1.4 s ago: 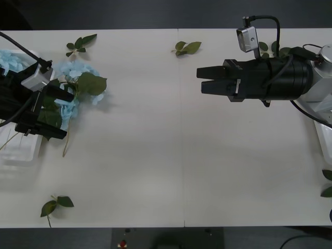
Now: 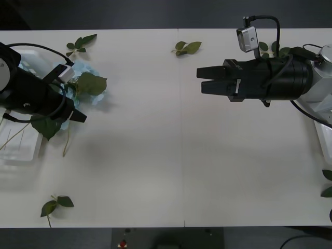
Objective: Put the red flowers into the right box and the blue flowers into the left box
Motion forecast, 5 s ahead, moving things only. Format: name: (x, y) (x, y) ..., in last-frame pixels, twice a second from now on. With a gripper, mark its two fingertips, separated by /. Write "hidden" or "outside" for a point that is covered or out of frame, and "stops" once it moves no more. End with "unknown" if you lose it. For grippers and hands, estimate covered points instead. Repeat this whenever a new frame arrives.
blue hydrangea with broad leaf: (80, 91) (80, 91) (79, 91) (79, 91) (79, 91) (76, 82) (62, 63) (27, 52) (1, 61) (2, 69) (3, 74)
blue hydrangea with dark leaf: (54, 112) (50, 111) (47, 110) (44, 109) (45, 111) (48, 107) (40, 98) (22, 90) hidden hidden hidden
robot's left gripper: (83, 118)/(62, 107) (92, 112)/(69, 107) (94, 107)/(71, 102) (84, 107)/(60, 102) (82, 116)/(61, 110) (71, 111)/(71, 111) (57, 91)/(57, 91) (21, 76)/(21, 76) outside outside outside

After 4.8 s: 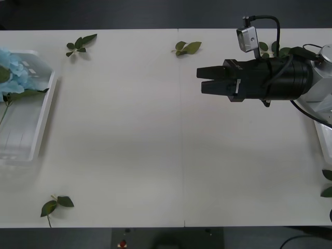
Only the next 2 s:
robot's left gripper: outside outside outside (39, 127)/(47, 98) (74, 136)/(83, 107)

